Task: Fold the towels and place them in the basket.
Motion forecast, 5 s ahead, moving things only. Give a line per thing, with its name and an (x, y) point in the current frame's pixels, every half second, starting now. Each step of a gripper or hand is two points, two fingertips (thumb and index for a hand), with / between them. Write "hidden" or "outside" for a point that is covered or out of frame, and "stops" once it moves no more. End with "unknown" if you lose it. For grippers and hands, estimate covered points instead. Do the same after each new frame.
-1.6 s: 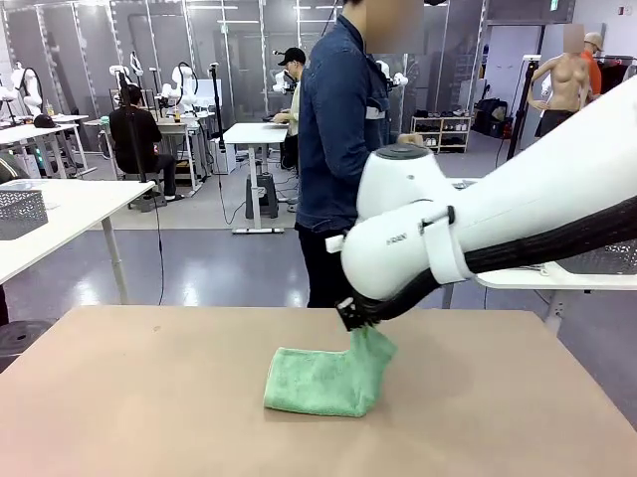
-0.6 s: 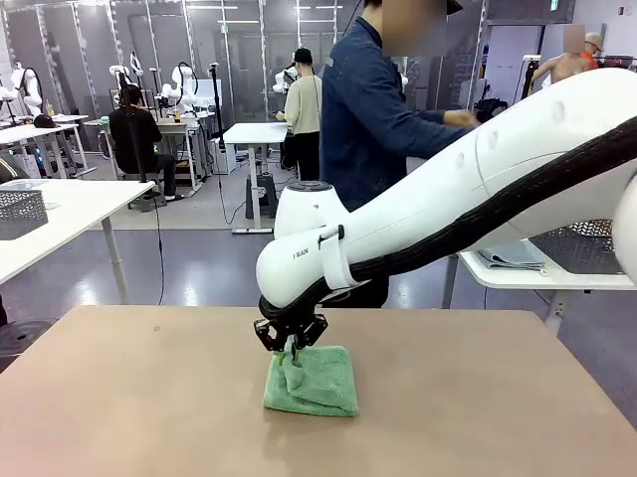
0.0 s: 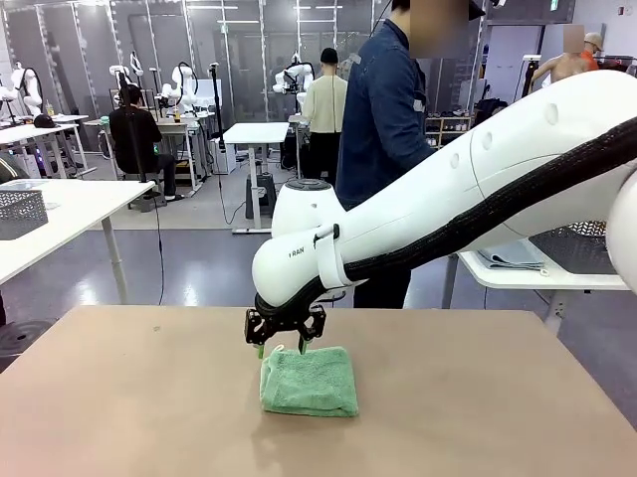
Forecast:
hand on the left: outside outside outside outside (510, 221)/(514, 229) outside (476, 227)/(482, 231) outside outside outside outside
hand on the right: outside outside outside outside outside outside (456, 189)/(462, 190) (463, 186)/(473, 183) (475, 185)/(485, 183) outside outside
robot's right gripper: (302, 350)/(259, 352) (303, 349)/(259, 351) (303, 349)/(258, 351) (302, 348)/(257, 350) (328, 321)/(282, 308) (365, 342)/(331, 315) (363, 378)/(335, 349) (358, 385)/(331, 357) (343, 383)/(326, 364) (335, 382)/(324, 371) (328, 379)/(326, 377)

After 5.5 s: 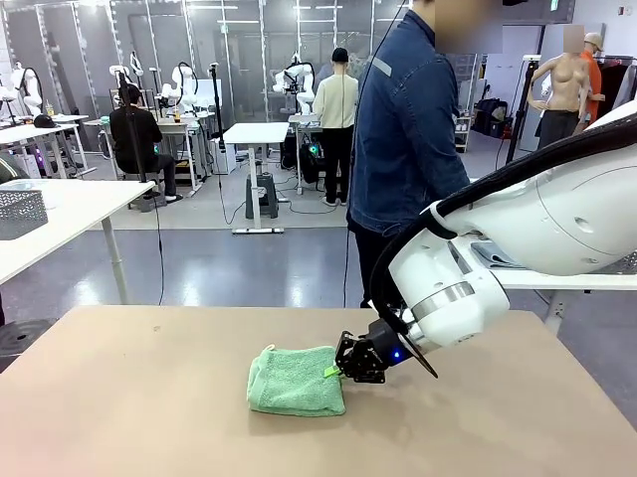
green towel: (296, 382) (337, 377) (378, 373) (445, 378) (503, 390) (520, 392) stops
light blue towel: hidden hidden (489, 194) (489, 194) (489, 194) (489, 194) (489, 194) (489, 194) (487, 188) (474, 158) (387, 173)
hand on the left: outside outside outside outside (512, 252)/(524, 263) (453, 255)/(454, 267) (412, 256)/(399, 268) (420, 251)/(408, 263) (404, 253)/(395, 264) (386, 241)/(380, 251) (354, 187)/(359, 193)
hand on the right: outside outside outside outside outside outside outside (465, 182)/(474, 181) (470, 171)/(479, 168) (465, 131)/(478, 126) (406, 122)/(418, 123)
robot's right gripper: (328, 378)/(327, 376) (331, 373)/(329, 371) (396, 355)/(394, 353) (479, 369)/(477, 368) (545, 386)/(543, 385) (562, 385)/(536, 371) (569, 370)/(538, 355) (570, 368)/(534, 351) (571, 368)/(535, 352) (571, 368)/(535, 352) (598, 325)/(559, 316)

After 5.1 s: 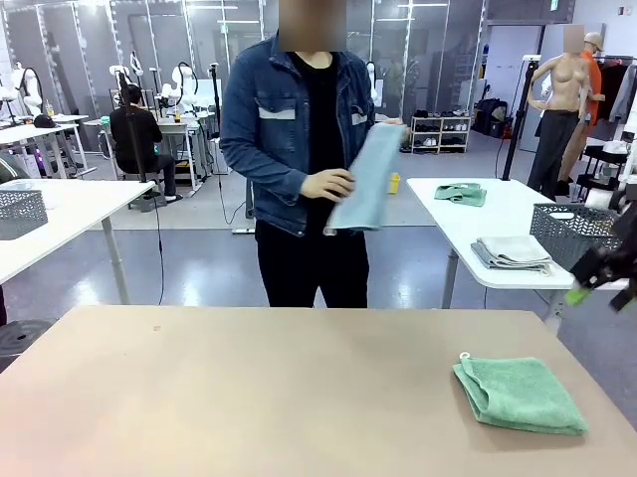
light blue towel: (366, 179) (320, 213) (293, 234) (295, 236) (291, 281) (276, 399) stops
hand on the left: (347, 175)/(354, 180) (319, 185)/(320, 194) (291, 197)/(288, 207) (264, 211)/(261, 222) (176, 202)/(178, 220) (195, 316)/(196, 333) (219, 325)/(221, 342) (225, 322)/(219, 341) (270, 288)/(276, 301) (271, 308)/(266, 319) (334, 295)/(330, 305)
hand on the right: (391, 122)/(403, 125) (339, 169)/(340, 177) (317, 202)/(312, 214) (342, 216)/(337, 229) (380, 199)/(376, 219) (365, 323)/(363, 343) (361, 332)/(364, 353) (355, 325)/(371, 345) (389, 274)/(403, 284) (357, 247)/(361, 254) (364, 232)/(378, 234)
robot's right gripper: (612, 306)/(572, 298) outside/(628, 198) outside outside outside outside outside outside outside outside (585, 207)/(592, 245)

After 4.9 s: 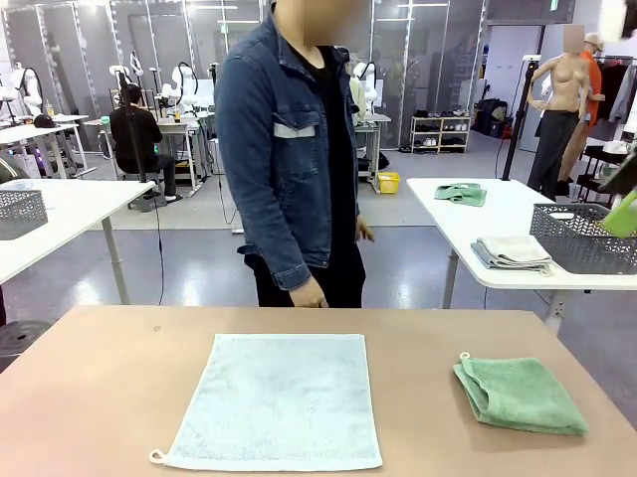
green towel: (460, 194) (454, 190) (449, 186) (438, 182) (441, 163) (457, 158) (500, 160) (515, 172) (498, 194) (481, 216) (477, 216)
hand on the left: (325, 303)/(320, 313) (369, 265)/(367, 274) (412, 227)/(413, 235) outside outside (490, 168)/(488, 179) (520, 142)/(521, 153) (522, 147)/(527, 158) (493, 183)/(499, 194) (464, 220)/(471, 230) (479, 209)/(475, 222)
hand on the right: (358, 237)/(372, 241) (389, 208)/(401, 208) (420, 178)/(429, 175) (436, 154)/(444, 151) (444, 129)/(454, 128) (461, 125)/(471, 123) (489, 120)/(496, 116) outside outside outside outside
robot's left gripper: outside (17, 302)/(60, 251) (35, 337)/(75, 283) (45, 341)/(83, 288) (105, 394)/(132, 341) (147, 433)/(166, 382) (163, 463)/(182, 415) (170, 475)/(188, 428) outside/(186, 438) outside/(184, 440) outside/(183, 447)
robot's right gripper: (616, 192)/(615, 222) (473, 287)/(483, 335) (453, 306)/(459, 351) (449, 310)/(456, 357) (417, 366)/(423, 415) (390, 406)/(394, 455) (378, 432)/outside (377, 441)/outside (374, 434)/outside (376, 435)/outside (372, 441)/outside

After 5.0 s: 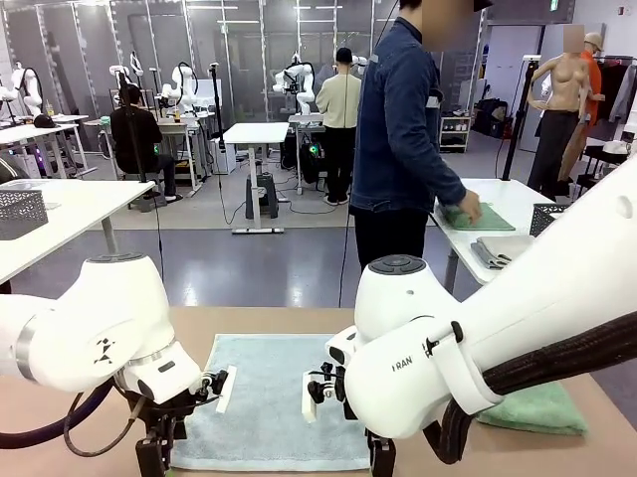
light blue towel: (280, 402) (280, 402) (279, 403) (276, 403) (271, 402) (268, 399) (273, 394) (276, 391) stops
green towel: (477, 216) (478, 212) (480, 213) (482, 213) (478, 207) (472, 194) (474, 187) hidden hidden hidden hidden
hand on the left: (479, 209)/(475, 222) (504, 208)/(497, 220) (509, 215)/(510, 223) (499, 219)/(502, 227) (486, 218)/(482, 230) outside outside outside outside outside outside
hand on the right: outside outside outside outside (460, 183)/(466, 186) (461, 168)/(467, 172) (469, 163)/(476, 168) outside outside outside outside
robot's left gripper: outside/(183, 447) (178, 469)/(179, 465) (179, 466)/(180, 464) (181, 461)/(181, 459) (171, 438)/(172, 436) (169, 396)/(170, 395) (191, 364)/(192, 363) (201, 358)/(201, 357) (206, 355)/(206, 354) (198, 360)/(198, 359) (203, 362)/(202, 347)
robot's right gripper: (372, 441)/outside (372, 462)/(372, 467) (369, 450)/(370, 462) (368, 452)/(369, 456) (359, 434)/(359, 437) (355, 389)/(355, 392) (358, 368)/(358, 370) (357, 361)/(356, 363) (361, 362)/(361, 363) (359, 362)/(359, 364) (359, 347)/(353, 364)

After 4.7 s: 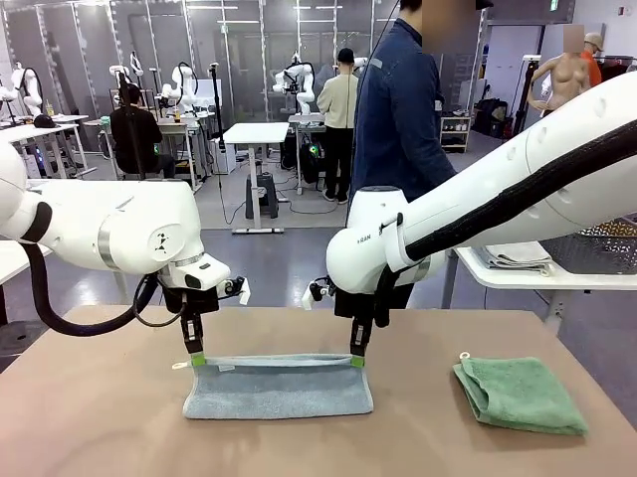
dark grey perforated basket: (591, 238) (591, 238) (591, 238) (591, 238) (591, 238) (591, 238) (591, 238) (591, 238) (583, 236) (571, 232) hidden
hand on the right: outside outside outside outside outside outside outside outside (508, 187)/(519, 189) outside (487, 186)/(497, 185)
robot's left gripper: (199, 363)/(199, 360) (204, 357)/(202, 334) (201, 356)/(197, 330) (190, 354)/(184, 330) (198, 356)/(191, 333) (147, 284)/(141, 263) (77, 213)/(60, 198) (0, 157)/outside outside stops
robot's right gripper: (359, 361)/(358, 365) (360, 334)/(349, 358) (369, 326)/(352, 354) (378, 325)/(348, 346) (379, 328)/(349, 349) (397, 351)/(357, 357) (397, 367)/(355, 367) (391, 374)/(348, 374) (388, 377)/(345, 378) (387, 381)/(344, 381) (367, 386)/(356, 386)

